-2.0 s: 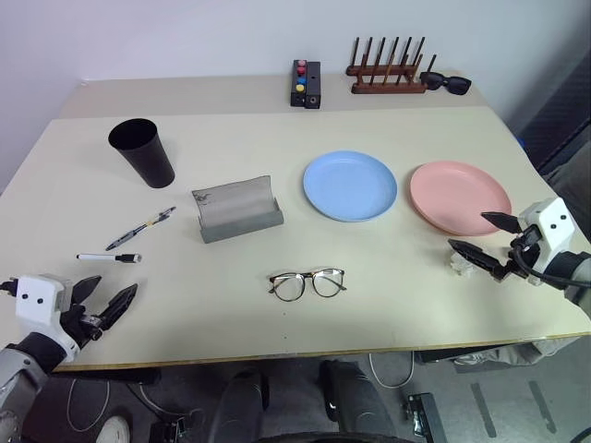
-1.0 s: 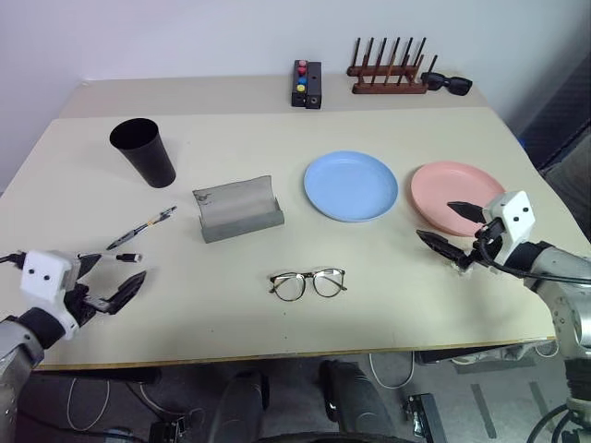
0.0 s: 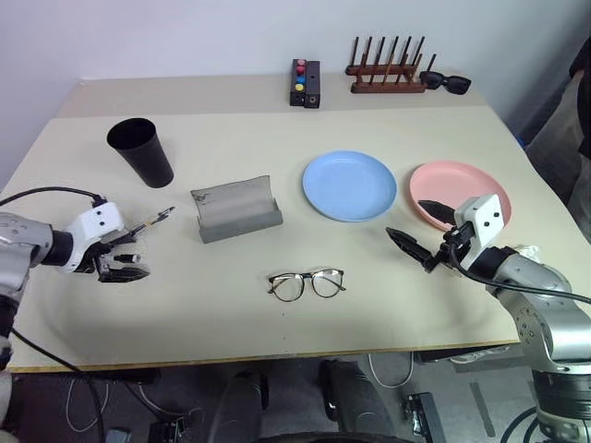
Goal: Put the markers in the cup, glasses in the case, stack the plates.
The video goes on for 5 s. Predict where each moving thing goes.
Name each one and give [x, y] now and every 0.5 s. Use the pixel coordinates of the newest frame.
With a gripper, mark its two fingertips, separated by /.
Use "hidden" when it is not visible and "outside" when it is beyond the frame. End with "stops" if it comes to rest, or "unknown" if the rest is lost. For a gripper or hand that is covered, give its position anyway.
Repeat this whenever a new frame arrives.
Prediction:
white marker with black cap: [109, 258] hidden hidden [101, 273] [78, 306] [78, 306] [78, 306] [90, 283] [117, 182] [114, 129] [115, 113]
left gripper: [137, 239]/[151, 273] [143, 253]/[149, 267] [147, 257]/[148, 265] [133, 258]/[134, 280] [124, 261]/[128, 268] [117, 246]/[126, 268] [82, 288]/[98, 310] [98, 276]/[101, 279] [121, 177]/[125, 181] [113, 125]/[118, 127] [111, 109]/[118, 109]
right gripper: [417, 201]/[385, 228] [415, 198]/[383, 225] [409, 197]/[378, 223] [406, 199]/[377, 225] [406, 200]/[376, 226] [404, 199]/[374, 225] [399, 198]/[370, 224] [378, 204]/[352, 235] [292, 209]/[278, 258] [284, 185]/[264, 230] [278, 156]/[250, 196]

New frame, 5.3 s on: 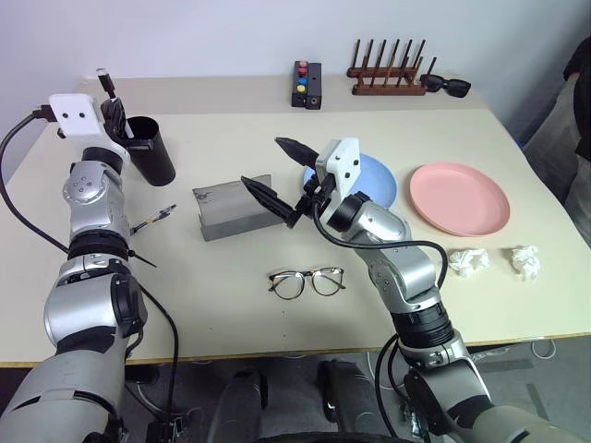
white marker with black cap: [116, 103] hidden [145, 156] stops
clear and black pen: [141, 228] [141, 228] [138, 229] [138, 228] [142, 230] [143, 190] [132, 140] [112, 103] [108, 91] [114, 97] hidden
left gripper: [110, 100]/[118, 98] [106, 101]/[133, 98] [116, 136]/[152, 149] [131, 188]/[163, 211] [147, 217]/[160, 229] [149, 180]/[152, 184] [131, 129]/[135, 132] [107, 94]/[113, 93] [101, 83]/[108, 81] [109, 88]/[118, 87] [114, 81]/[132, 83]
right gripper: [274, 138]/[241, 176] [274, 139]/[241, 177] [286, 143]/[255, 182] [286, 153]/[257, 193] [284, 160]/[255, 201] [286, 161]/[258, 203] [278, 158]/[249, 202] [263, 153]/[234, 200] [257, 150]/[228, 199] [258, 150]/[229, 198] [266, 150]/[237, 198]

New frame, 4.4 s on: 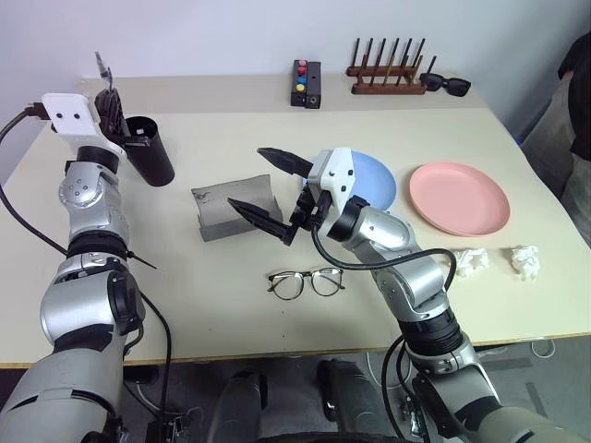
white marker with black cap: [150, 155] [150, 155] [150, 155] hidden hidden [155, 153] [156, 153] [158, 153] [160, 152] stops
clear and black pen: [114, 97] hidden hidden hidden hidden [139, 149] [140, 148] [142, 148] [145, 148] stops
gray glasses case: [237, 210] [237, 210] [237, 210] [238, 215] [240, 222] [242, 229] [240, 238] [241, 240] stops
left gripper: [108, 90]/[115, 88] [113, 82]/[129, 83] [118, 75]/[142, 79] [158, 118]/[187, 132] [187, 177]/[207, 191] [216, 236]/[228, 249] [240, 254]/[247, 274] [278, 254]/[281, 284] [304, 255]/[304, 291] [315, 262]/[315, 285] [322, 272]/[323, 276]
right gripper: [257, 150]/[227, 198] [264, 150]/[235, 198] [272, 150]/[243, 198] [296, 165]/[269, 210] [309, 184]/[284, 228] [322, 202]/[299, 246] [330, 217]/[310, 262] [341, 236]/[324, 282] [349, 249]/[334, 296] [351, 249]/[335, 295] [351, 245]/[335, 290]

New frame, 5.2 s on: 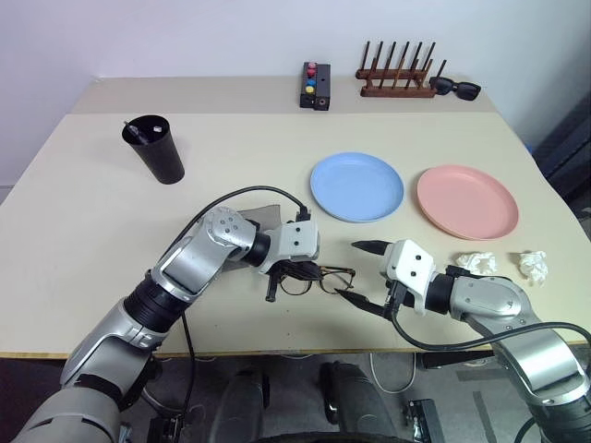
thin-framed eyeglasses: [315, 280] [290, 223] [237, 232] [243, 241] [246, 242] [249, 243] hidden hidden hidden hidden hidden
left gripper: [321, 272]/[322, 277] [295, 220]/[296, 224] [240, 230]/[242, 234] [245, 243]/[248, 247] [238, 232]/[240, 237] [231, 222]/[233, 226] [244, 234]/[246, 238] [250, 243]/[251, 247] [260, 234]/[261, 238] [274, 239]/[275, 243] [282, 243]/[283, 246]
right gripper: [351, 244]/[334, 289] [357, 240]/[341, 283] [341, 243]/[327, 289] [331, 245]/[318, 291] [331, 240]/[317, 286] [331, 236]/[316, 282] [331, 234]/[315, 281] [330, 235]/[315, 281] [360, 204]/[341, 244] [391, 193]/[374, 223] [420, 203]/[409, 219]

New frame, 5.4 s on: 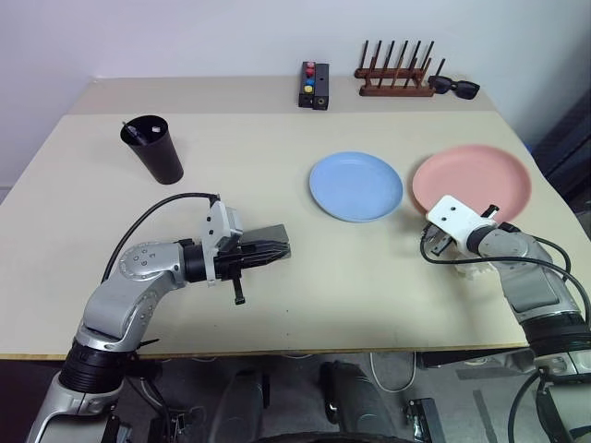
pink plate: [472, 186] [437, 190] [390, 187] [359, 185] stops
crumpled white tissue: [477, 266] [477, 266] [477, 266] [477, 266] [471, 256] [423, 210] [349, 186] [339, 185] [336, 185] stops
crumpled white tissue: hidden hidden hidden hidden [534, 267] hidden [534, 267] hidden hidden [406, 174] [393, 181]
left gripper: [289, 246]/[290, 249] [289, 237]/[290, 241] [289, 227]/[290, 231] [312, 230]/[313, 234] [330, 243]/[331, 247] [322, 242]/[323, 246] [319, 236]/[320, 240] [331, 246]/[332, 249] [336, 253]/[337, 257] [325, 243]/[326, 247] [280, 233]/[281, 236]
right gripper: [443, 210]/[438, 216] [426, 199]/[416, 214] [402, 187]/[387, 212] [439, 212]/[409, 237] [485, 249]/[464, 260] [435, 215]/[430, 221] [365, 182]/[356, 191] [480, 196]/[433, 210] [526, 251]/[513, 262] [441, 198]/[433, 204] [416, 182]/[406, 192]

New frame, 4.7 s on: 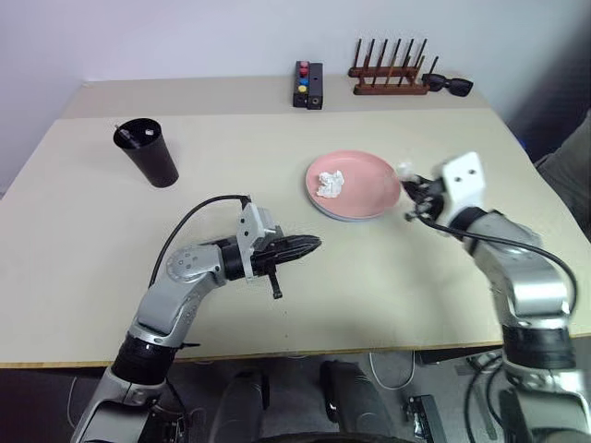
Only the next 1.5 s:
crumpled white tissue: [406, 174] [384, 185] [362, 197] [354, 202]
left gripper: [320, 239]/[321, 243] [253, 229]/[254, 232] [185, 219]/[187, 222] [151, 218]/[154, 221]
right gripper: [406, 176]/[401, 181] [422, 186]/[409, 199] [438, 196]/[417, 216] [447, 199]/[422, 221]

